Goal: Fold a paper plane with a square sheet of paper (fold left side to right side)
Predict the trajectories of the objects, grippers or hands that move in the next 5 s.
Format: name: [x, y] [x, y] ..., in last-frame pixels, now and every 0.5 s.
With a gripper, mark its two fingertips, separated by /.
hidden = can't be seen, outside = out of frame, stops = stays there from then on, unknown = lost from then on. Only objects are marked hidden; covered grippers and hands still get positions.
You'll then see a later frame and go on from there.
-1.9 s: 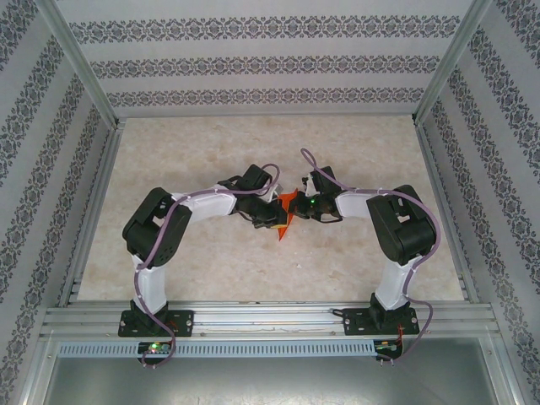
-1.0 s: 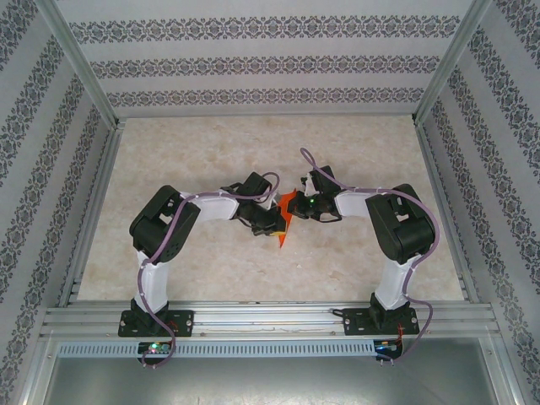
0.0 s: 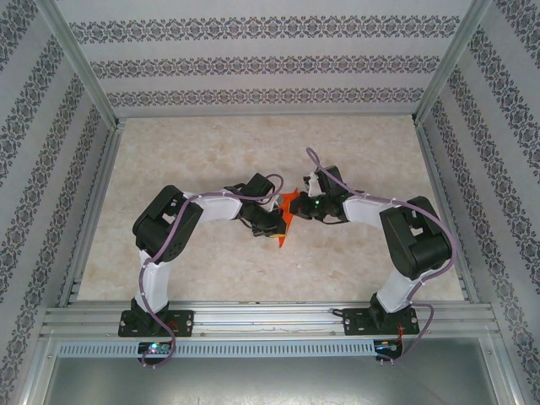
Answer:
robot's right gripper: [289, 210]/[289, 210] [286, 214]/[286, 214] [283, 215]/[283, 215] [283, 215]/[283, 216] [287, 213]/[287, 213] [294, 204]/[294, 204] [298, 198]/[298, 198] [310, 188]/[310, 188] [293, 204]/[293, 204] [282, 216]/[282, 216] [282, 221]/[282, 221]

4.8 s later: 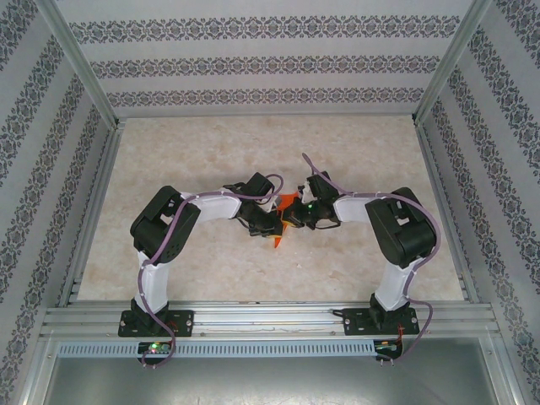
robot's left gripper: [280, 237]/[281, 237] [280, 237]/[281, 237] [280, 237]/[281, 237] [280, 236]/[282, 236] [281, 243]/[283, 242] [282, 243]/[283, 243] [281, 245]/[283, 244] [281, 246]/[283, 245] stops
robot's right gripper: [282, 220]/[282, 220] [284, 219]/[284, 219] [292, 209]/[292, 209] stops

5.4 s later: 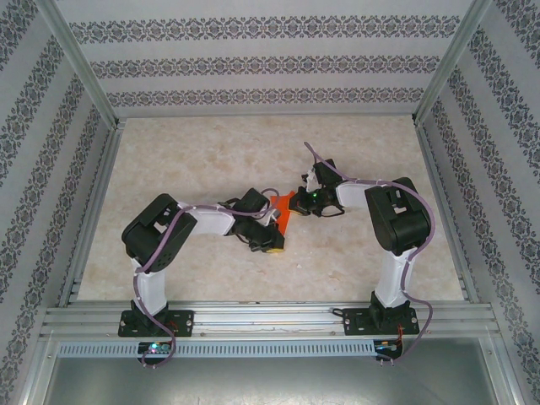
robot's left gripper: [283, 251]/[284, 251] [281, 249]/[283, 248] [289, 232]/[291, 231] [285, 239]/[286, 239] [285, 240]/[286, 240] [282, 247]/[284, 246] [281, 251]/[282, 250] [276, 252]/[280, 252] [272, 231]/[278, 231] [272, 219]/[276, 219] [282, 223]/[284, 223]

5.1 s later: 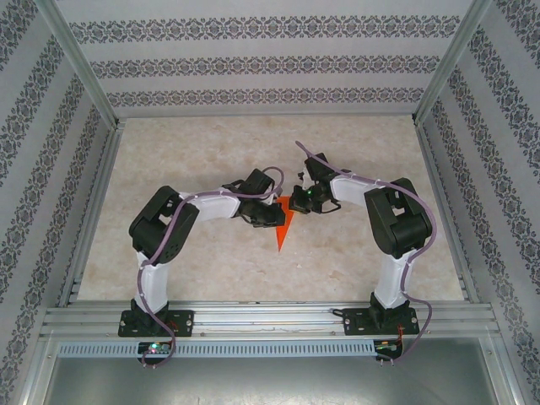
orange paper plane: [284, 216] [285, 215] [285, 214] [288, 210] [288, 210] [287, 211] [287, 212] [287, 212] [286, 212] [283, 208] [271, 192]
robot's left gripper: [282, 224]/[284, 224] [283, 224]/[283, 224] [283, 223]/[283, 223] [284, 220]/[284, 220] [284, 220]/[284, 220] [280, 218]/[287, 218] [231, 198]/[244, 196] [202, 206]/[217, 201] [199, 207]/[215, 202] [195, 208]/[212, 203] [189, 205]/[208, 199]
robot's right gripper: [291, 209]/[291, 209] [290, 207]/[290, 207] [291, 208]/[291, 208] [293, 202]/[294, 203] [302, 188]/[302, 188] [313, 174]/[318, 178] [290, 199]/[308, 204] [277, 204]/[295, 206] [281, 209]/[292, 210] [288, 207]/[288, 207] [289, 190]/[289, 190]

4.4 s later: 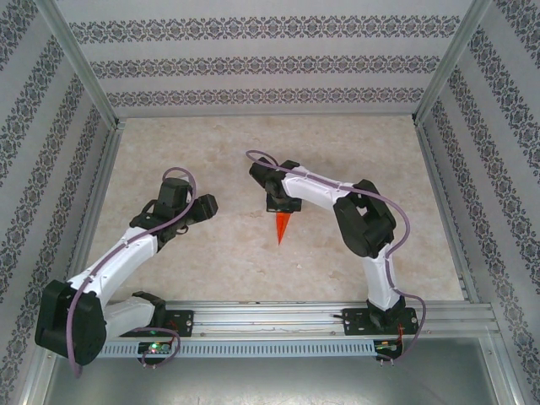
orange paper plane: [285, 212] [274, 195] [262, 178] [253, 186] [256, 201] [259, 205] stops
robot's left gripper: [196, 208]/[213, 203] [191, 207]/[209, 200] [176, 203]/[197, 194] [172, 207]/[194, 198] [174, 208]/[197, 199] [178, 209]/[200, 200] [179, 209]/[202, 200] [174, 208]/[201, 198] [167, 201]/[194, 191] [165, 205]/[193, 195] [164, 209]/[192, 199]
robot's right gripper: [287, 208]/[287, 208] [291, 195]/[291, 195] [273, 167]/[273, 167] [258, 182]/[258, 182] [262, 198]/[262, 198] [267, 201]/[267, 201] [268, 201]/[272, 202] [271, 193]/[284, 195] [276, 195]/[300, 194] [273, 200]/[299, 199] [258, 209]/[274, 207]

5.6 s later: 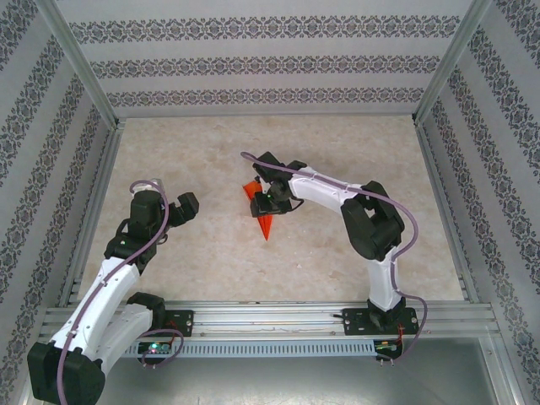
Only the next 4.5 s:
orange paper plane: [261, 206] [261, 206] [261, 206] [261, 207] [262, 207] [269, 192] [274, 191] stops
robot's right gripper: [257, 215]/[270, 213] [259, 215]/[267, 214] [258, 218]/[265, 217] [258, 220]/[264, 219] [262, 219]/[264, 218] [271, 203]/[271, 203] [282, 192]/[283, 192] [280, 201]/[280, 201] [279, 202]/[282, 202] [275, 202]/[283, 202]

